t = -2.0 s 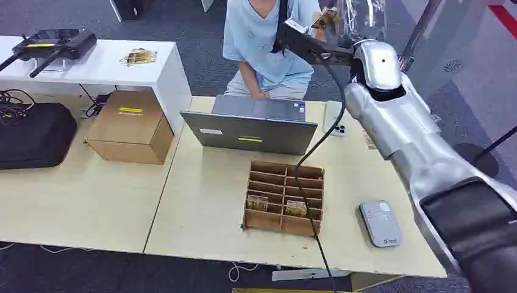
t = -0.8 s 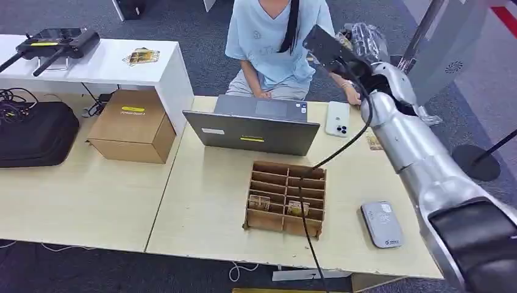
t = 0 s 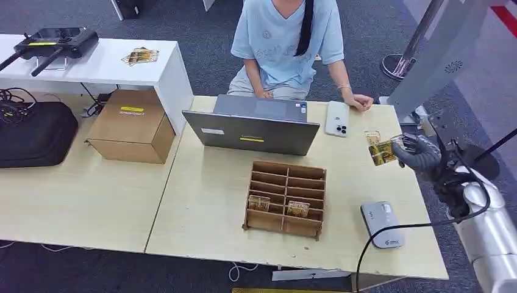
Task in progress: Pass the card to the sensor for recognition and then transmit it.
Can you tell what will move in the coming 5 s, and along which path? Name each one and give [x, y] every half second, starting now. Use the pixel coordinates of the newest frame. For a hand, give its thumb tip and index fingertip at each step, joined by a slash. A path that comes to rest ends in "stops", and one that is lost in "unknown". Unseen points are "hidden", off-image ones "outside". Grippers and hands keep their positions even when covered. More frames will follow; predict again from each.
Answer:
yellow patterned card: [385, 151] [380, 194] [381, 207] [387, 220] [396, 226] [404, 190] [418, 93] [381, 73] [344, 53] [316, 37] [329, 49]
robot hand: [393, 145]/[400, 140] [386, 189]/[393, 185] [387, 201]/[394, 196] [392, 213]/[398, 209] [402, 219]/[407, 215] [410, 184]/[417, 179] [420, 91]/[432, 79] [382, 72]/[388, 59] [343, 54]/[345, 39] [314, 40]/[314, 20] [330, 55]/[340, 15]
human hand on the right: [360, 108]/[366, 107] [359, 109]/[364, 108] [359, 108]/[364, 108] [358, 108]/[364, 108] [358, 108]/[363, 108] [358, 108]/[362, 109] [353, 105]/[358, 105] [336, 86]/[342, 86] [319, 68]/[326, 66] [308, 50]/[315, 47] [323, 50]/[330, 47]

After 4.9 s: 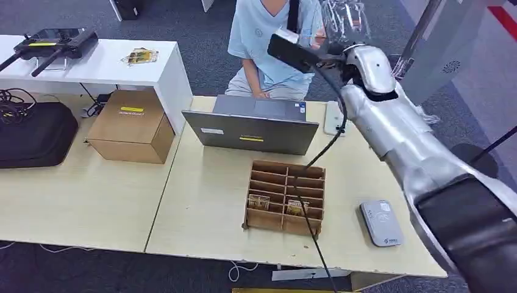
yellow patterned card: [324, 36] [350, 100] [345, 101] stops
robot hand: [323, 46]/[330, 4] [359, 91]/[380, 58] [363, 169]/[403, 126] [379, 226]/[414, 188] [368, 226]/[393, 181] [344, 215]/[348, 197] [322, 218]/[330, 186] [305, 218]/[310, 187] [298, 216]/[301, 190] [297, 217]/[300, 194] [298, 216]/[300, 201]
human hand on the right: [317, 37]/[325, 32] [344, 102]/[353, 104] [339, 101]/[349, 104] stops

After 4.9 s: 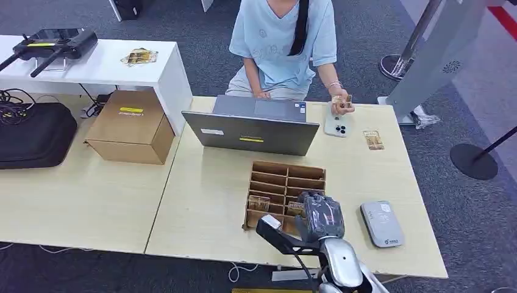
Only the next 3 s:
yellow patterned card: [297, 210] [298, 211] [301, 206] [313, 178] [312, 116] [295, 70] [289, 59]
robot hand: [298, 217]/[300, 200] [300, 213]/[302, 205] [301, 207]/[305, 200] [314, 181]/[314, 174] [315, 118]/[316, 112] [299, 71]/[298, 64] [292, 61]/[291, 51]

